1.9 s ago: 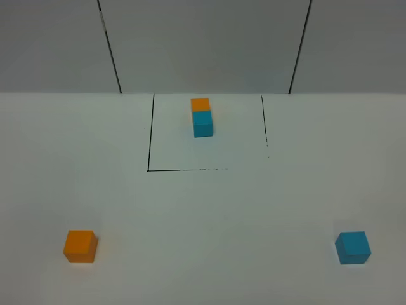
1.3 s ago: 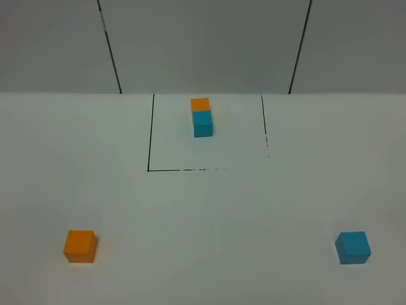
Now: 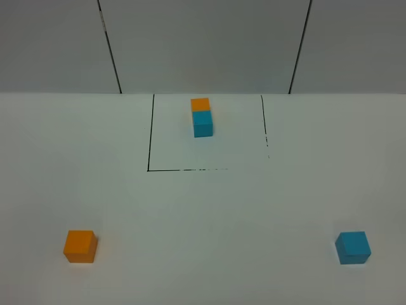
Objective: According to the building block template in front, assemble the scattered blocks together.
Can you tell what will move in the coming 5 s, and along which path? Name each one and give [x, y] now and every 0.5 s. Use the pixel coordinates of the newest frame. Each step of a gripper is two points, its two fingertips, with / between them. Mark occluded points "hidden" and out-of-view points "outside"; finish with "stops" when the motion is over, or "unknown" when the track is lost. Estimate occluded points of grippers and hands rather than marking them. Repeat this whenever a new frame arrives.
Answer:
left gripper: outside outside outside outside outside [0, 229]/[13, 225] [0, 207]/[49, 205] [28, 219]/[84, 219] [25, 233]/[82, 233] [31, 235]/[87, 234] [37, 236]/[92, 236]

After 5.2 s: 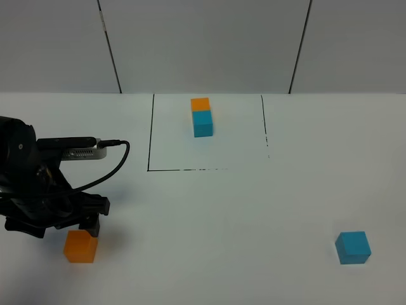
orange cube: [81, 247] [81, 247] [81, 247] [81, 247] [82, 247] [81, 241] [86, 230] [128, 213] [171, 197] [209, 185] [215, 201]
left gripper: [40, 237]/[95, 236] [46, 245]/[99, 245] [53, 253]/[104, 252] [60, 255]/[103, 254] [65, 254]/[98, 255] [64, 244]/[97, 250] [69, 227]/[101, 239] [115, 210]/[141, 225] [161, 194]/[182, 212] [202, 182]/[218, 203] [210, 198]/[222, 224]

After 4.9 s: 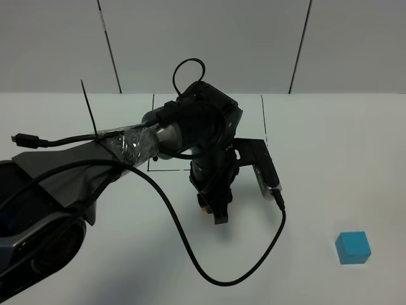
orange cube: [214, 200] [220, 204] [227, 205] stops
left gripper: [208, 197]/[221, 222] [217, 201]/[225, 231] [224, 203]/[229, 234] [226, 203]/[228, 234] [228, 195]/[229, 232] [225, 190]/[225, 231] [136, 192]/[150, 220] [36, 196]/[67, 208] [0, 235]/[11, 232] outside outside

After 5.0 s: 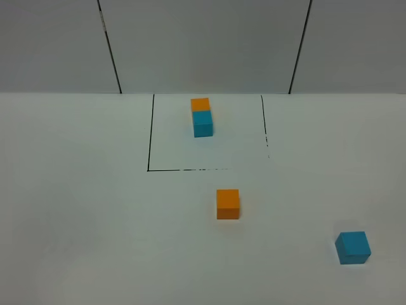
right gripper: outside outside outside outside outside outside outside outside outside [375, 224]/[405, 226] [332, 243]/[396, 243]

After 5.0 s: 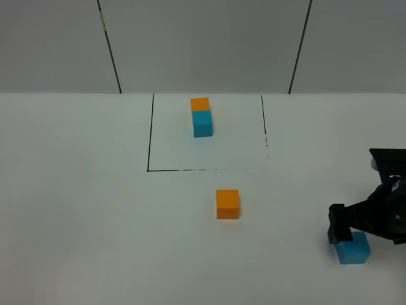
blue cube: [353, 248] [353, 248] [354, 247] [357, 240] [329, 214] [301, 187] [287, 192] [274, 198] [261, 204] [256, 205] [253, 203]
right gripper: [332, 243]/[396, 243] [331, 263]/[391, 257] [333, 263]/[387, 257] [347, 256]/[373, 249] [328, 235]/[338, 216] [309, 213]/[303, 183] [295, 218]/[289, 187] [281, 223]/[276, 193] [268, 229]/[263, 199] [264, 230]/[259, 200] [262, 229]/[257, 199]

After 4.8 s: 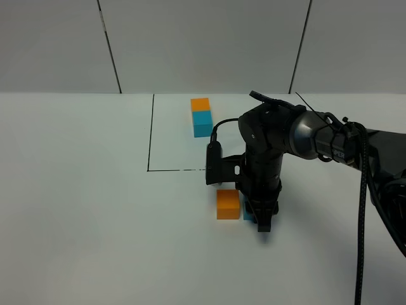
right gripper: [264, 230]/[259, 200] [259, 229]/[255, 198] [259, 230]/[254, 200] [258, 231]/[253, 199] [238, 215]/[250, 180] [265, 142]/[323, 123] [313, 128]/[374, 130] [318, 125]/[307, 94] [317, 124]/[374, 109] [276, 181]/[299, 150] [250, 221]/[251, 181]

